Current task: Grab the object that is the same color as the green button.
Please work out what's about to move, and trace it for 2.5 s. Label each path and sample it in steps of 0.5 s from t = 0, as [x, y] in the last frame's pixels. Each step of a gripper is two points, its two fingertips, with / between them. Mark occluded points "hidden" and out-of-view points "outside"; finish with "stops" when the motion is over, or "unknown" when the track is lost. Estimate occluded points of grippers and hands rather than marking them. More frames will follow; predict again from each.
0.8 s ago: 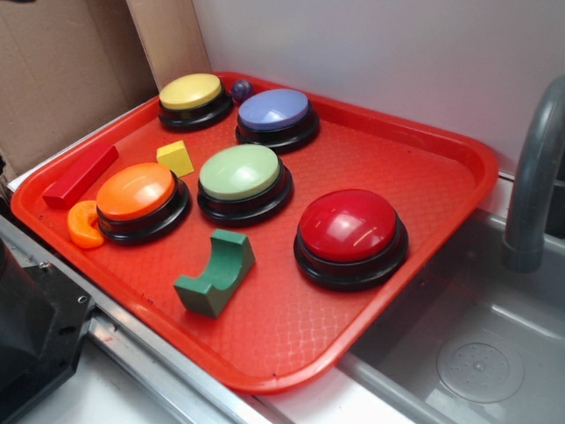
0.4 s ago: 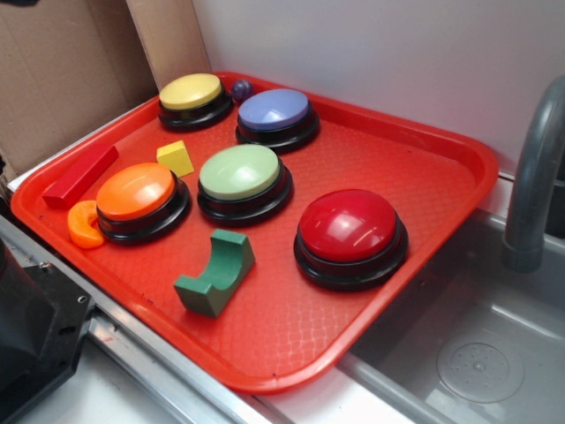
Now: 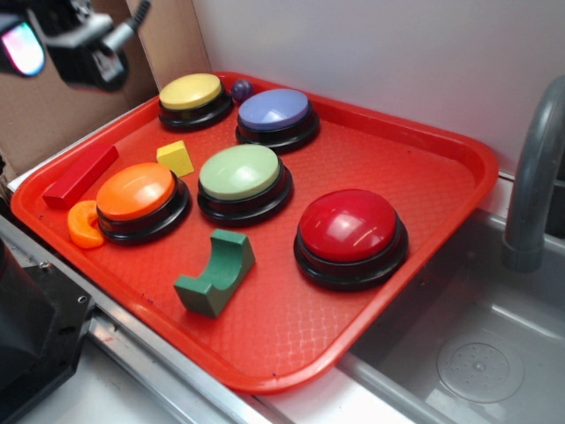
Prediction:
green arch block: [216, 273] [216, 273] [216, 273] [214, 274] [212, 267] [196, 174]
robot's right gripper: [40, 78]/[102, 87] [120, 193]/[190, 195] [167, 264]/[233, 271] [193, 305]/[256, 316] [204, 306]/[253, 317] [185, 207]/[237, 216]

